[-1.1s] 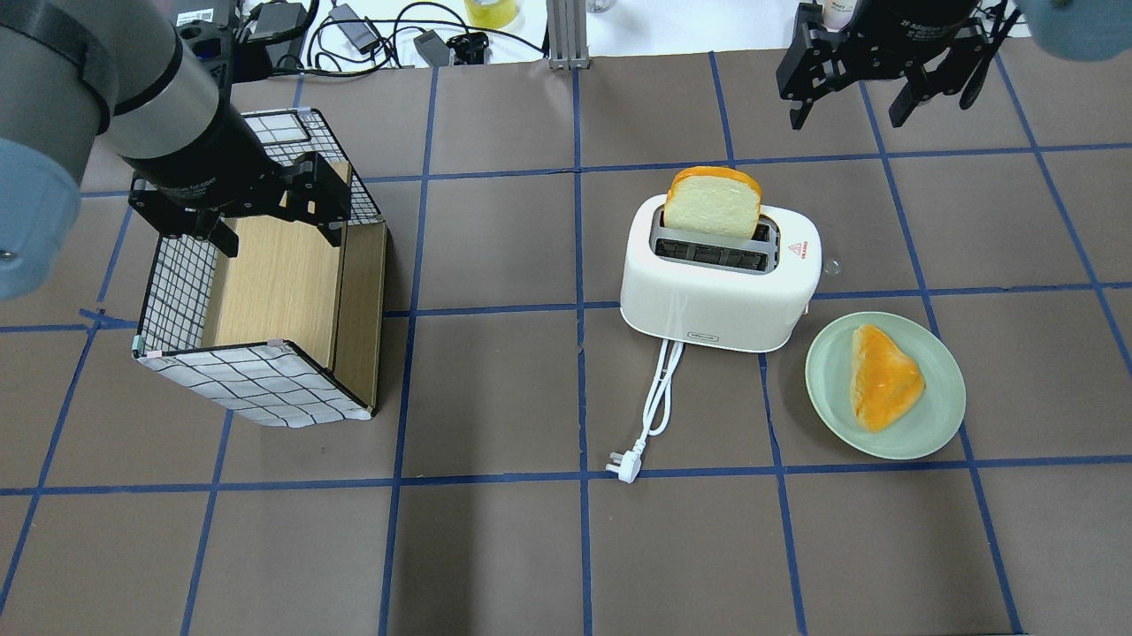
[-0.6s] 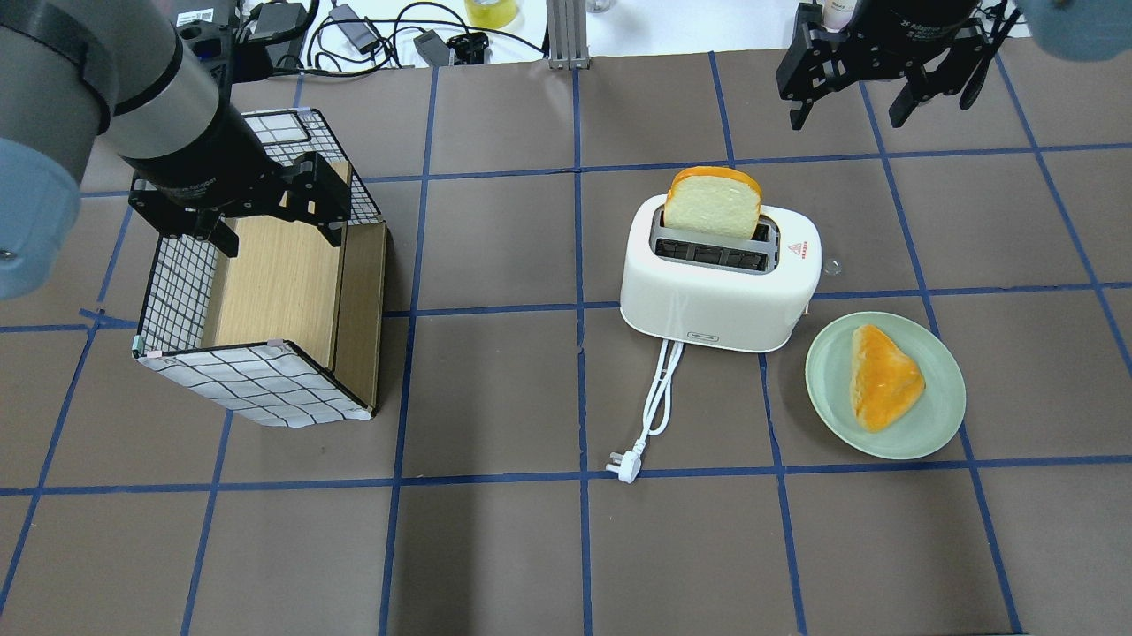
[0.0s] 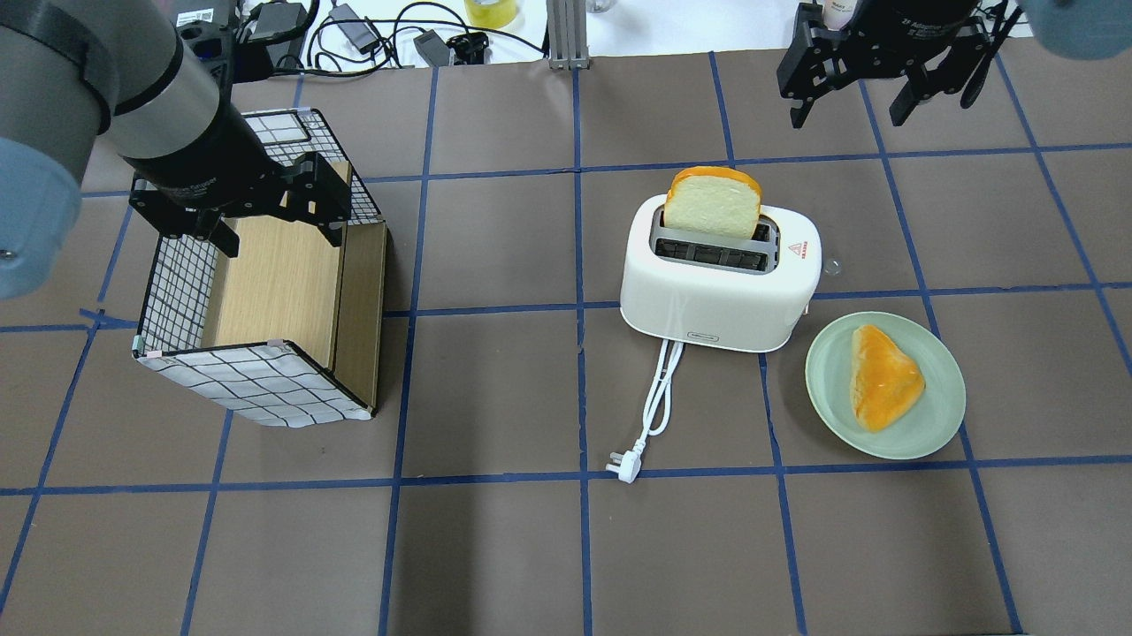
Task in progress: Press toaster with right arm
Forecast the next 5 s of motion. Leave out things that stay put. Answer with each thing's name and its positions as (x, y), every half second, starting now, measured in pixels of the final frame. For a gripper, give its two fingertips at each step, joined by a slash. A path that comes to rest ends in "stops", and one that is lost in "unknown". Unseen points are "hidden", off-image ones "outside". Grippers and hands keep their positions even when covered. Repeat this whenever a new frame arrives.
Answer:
robot's right gripper: (797, 122)/(891, 118) (797, 121)/(891, 118) (805, 123)/(898, 118) (862, 129)/(937, 118) (880, 163)/(904, 162) (878, 199)/(882, 199) (843, 244)/(844, 244) (859, 256)/(860, 256) (844, 248)/(844, 248) (837, 249)/(837, 249) (830, 270)/(830, 270)

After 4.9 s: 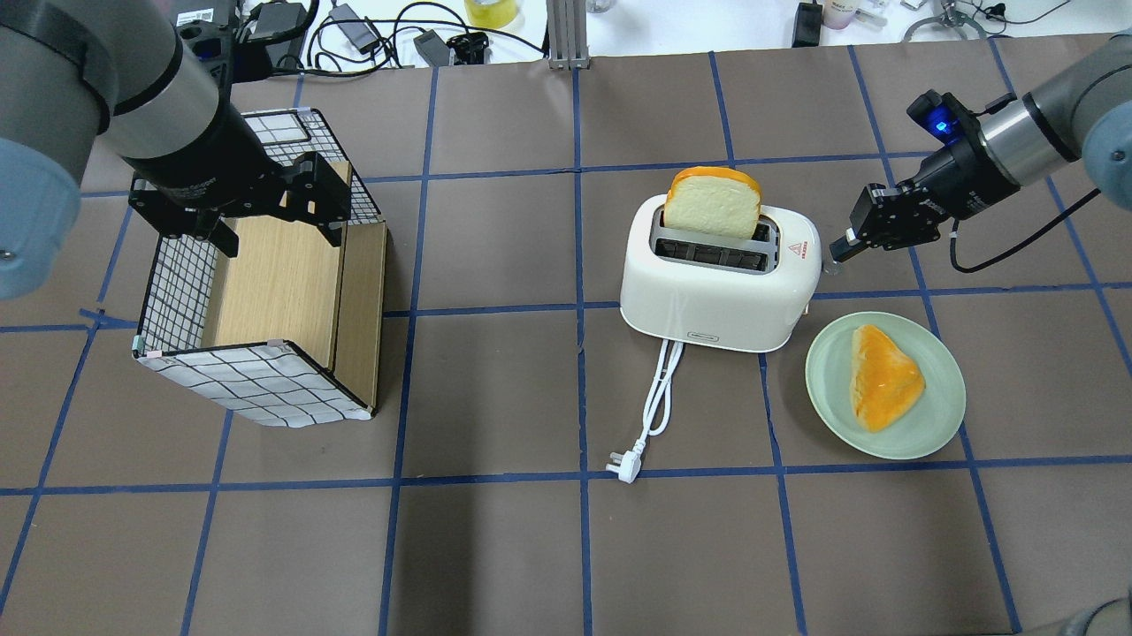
bread slice: (713, 207) (714, 218) (713, 223) (713, 229) (712, 239) (714, 230) (713, 210) stops
toaster lever knob: (831, 267) (830, 278) (828, 283) (826, 287) (824, 296) (826, 287) (830, 270) stops
robot's right gripper: (831, 267)/(831, 267) (827, 279)/(828, 280) (828, 278)/(829, 278) (827, 279)/(827, 279) (822, 290)/(822, 291) (834, 283)/(834, 283) (881, 225)/(881, 225) (980, 151)/(992, 153) (983, 113)/(1020, 117) (872, 93)/(966, 103) (801, 96)/(897, 111)

